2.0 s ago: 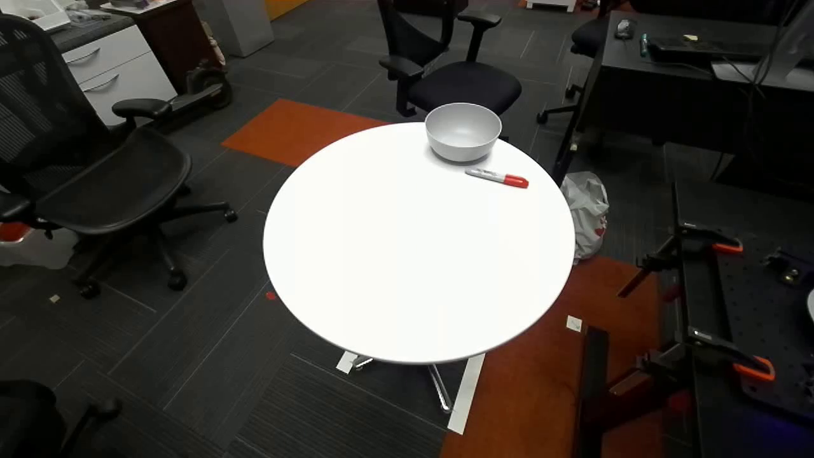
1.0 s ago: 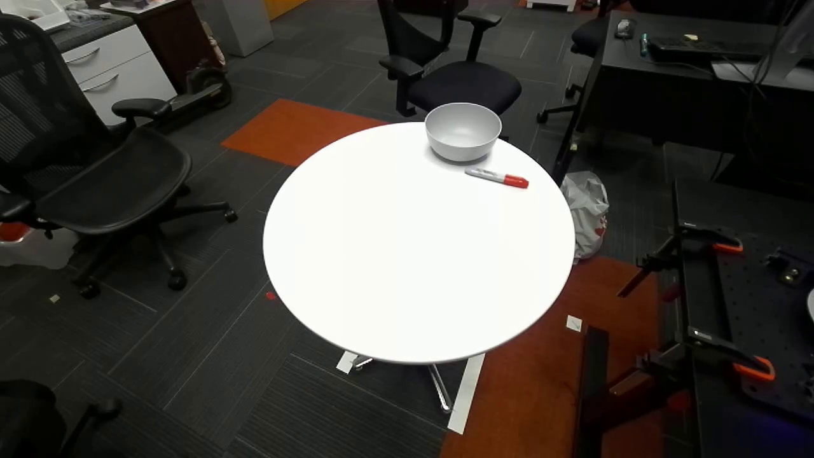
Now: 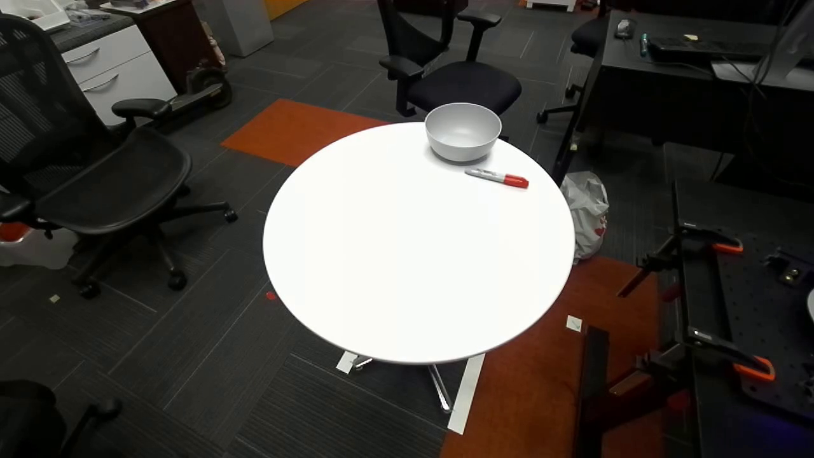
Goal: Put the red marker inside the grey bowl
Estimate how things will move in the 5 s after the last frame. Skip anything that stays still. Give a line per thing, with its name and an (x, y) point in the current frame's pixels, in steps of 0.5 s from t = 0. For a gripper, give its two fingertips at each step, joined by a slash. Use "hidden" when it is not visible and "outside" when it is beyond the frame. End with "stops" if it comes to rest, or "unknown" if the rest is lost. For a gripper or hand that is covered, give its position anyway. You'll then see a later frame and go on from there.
gripper: outside/(617, 2) (581, 15)/(563, 41) (551, 42)/(534, 68) (533, 80)/(518, 102) (526, 103)/(509, 124) (525, 110)/(508, 132) (526, 111)/(509, 132) (526, 115)/(508, 136) (518, 128)/(501, 151) (511, 134)/(494, 157) (507, 144)/(491, 167)

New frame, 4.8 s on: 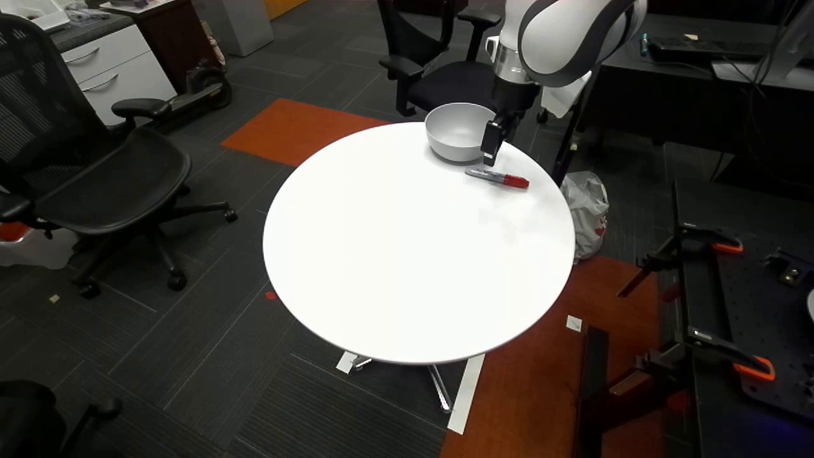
red-capped marker: (497, 178) (497, 178) (497, 178) (497, 177) (499, 175) (498, 172) (494, 167) (489, 163) (483, 135) (476, 101) (469, 67)
gripper: (507, 140)/(491, 162) (509, 151)/(492, 173) (507, 156)/(491, 178) (505, 166)/(493, 183) (501, 171)/(497, 176) (498, 174)/(494, 180) (489, 182)/(486, 189) (485, 165)/(482, 172) (480, 130)/(476, 137) (473, 84)/(468, 90) (470, 66)/(464, 70)

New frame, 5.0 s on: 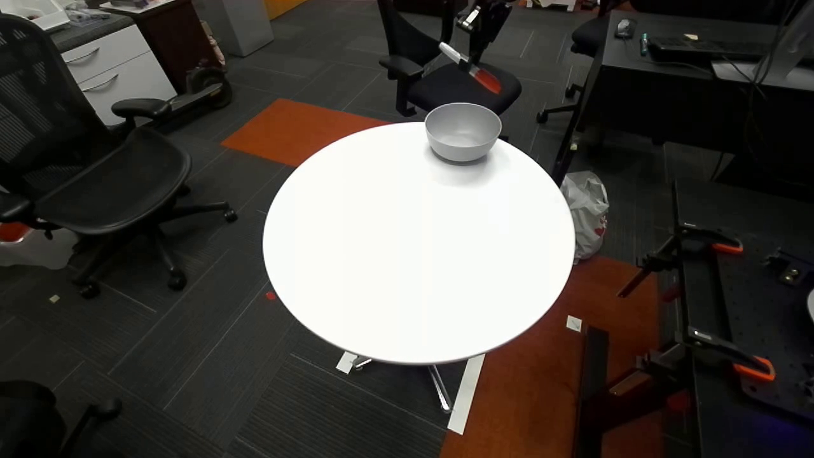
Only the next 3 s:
red-capped marker: (469, 67) (467, 78) (467, 92) (465, 107) (460, 121) (458, 140) (458, 140)
gripper: (470, 66)/(464, 70) (466, 76)/(460, 80) (467, 90)/(460, 93) (466, 105)/(460, 108) (464, 111)/(454, 116) (468, 100)/(443, 111) (469, 100)/(443, 111)

